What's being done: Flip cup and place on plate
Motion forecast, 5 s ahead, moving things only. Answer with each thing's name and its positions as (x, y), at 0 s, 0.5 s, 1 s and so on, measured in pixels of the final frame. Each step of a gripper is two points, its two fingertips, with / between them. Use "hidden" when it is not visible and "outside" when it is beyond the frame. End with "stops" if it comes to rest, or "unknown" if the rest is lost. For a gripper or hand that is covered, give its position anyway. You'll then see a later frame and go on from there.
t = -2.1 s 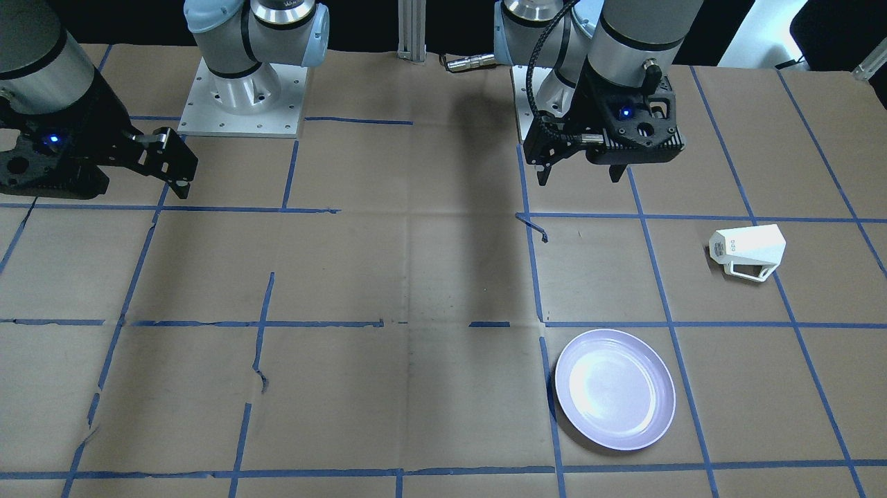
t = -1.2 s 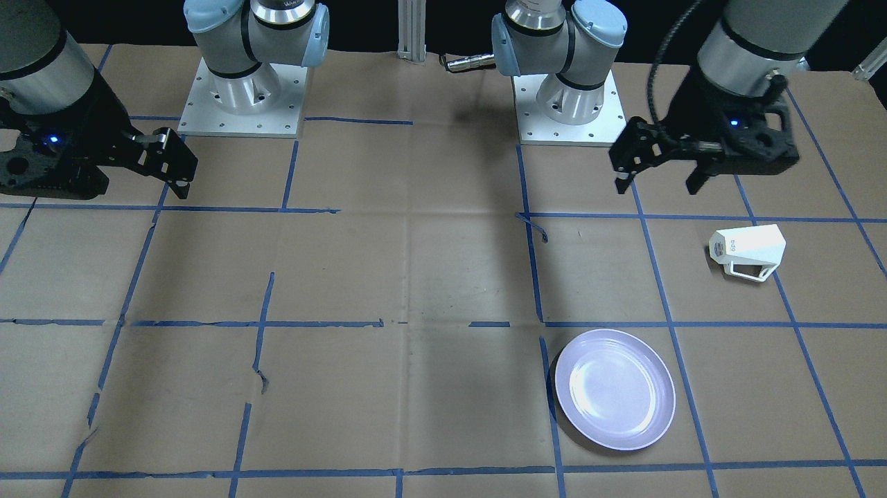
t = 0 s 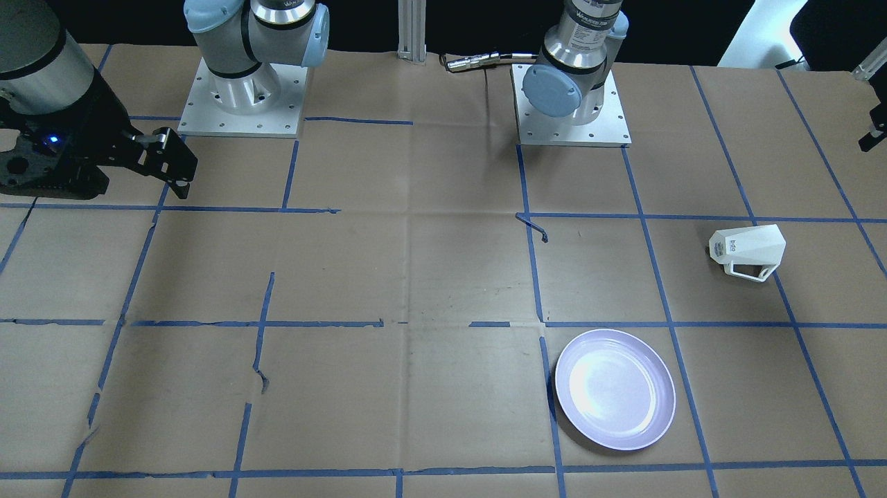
white faceted cup: (748, 250) (748, 250) (748, 250) (748, 250) (748, 250) (749, 250) (752, 248) (755, 246) (793, 214) (812, 203) (775, 246)
robot's left gripper: outside/(862, 149) outside/(853, 162) (842, 215)/(821, 195) (805, 233)/(801, 210) (784, 243)/(793, 218) (765, 247)/(782, 223) (763, 244)/(773, 230) (774, 233)/(774, 232) (820, 201)/(821, 200) (846, 181)/(847, 180) (825, 224)/(824, 223)

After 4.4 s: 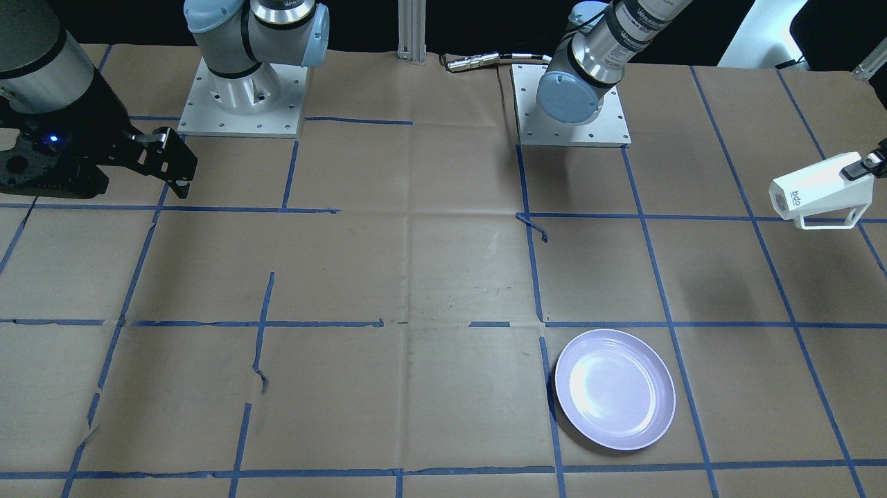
white faceted cup: (822, 191) (785, 234) (747, 277) (711, 317) (679, 343) (647, 369) (629, 375) (625, 379) (626, 376) stops
robot's left gripper: (843, 180)/(844, 179) (837, 207)/(836, 207) (763, 268)/(760, 268) (676, 300)/(673, 300) (650, 339)/(648, 339) (629, 356)/(627, 355) (613, 360)/(611, 359) (616, 369)/(607, 367) (660, 352)/(612, 342) (638, 269)/(573, 266) (602, 168)/(537, 167)

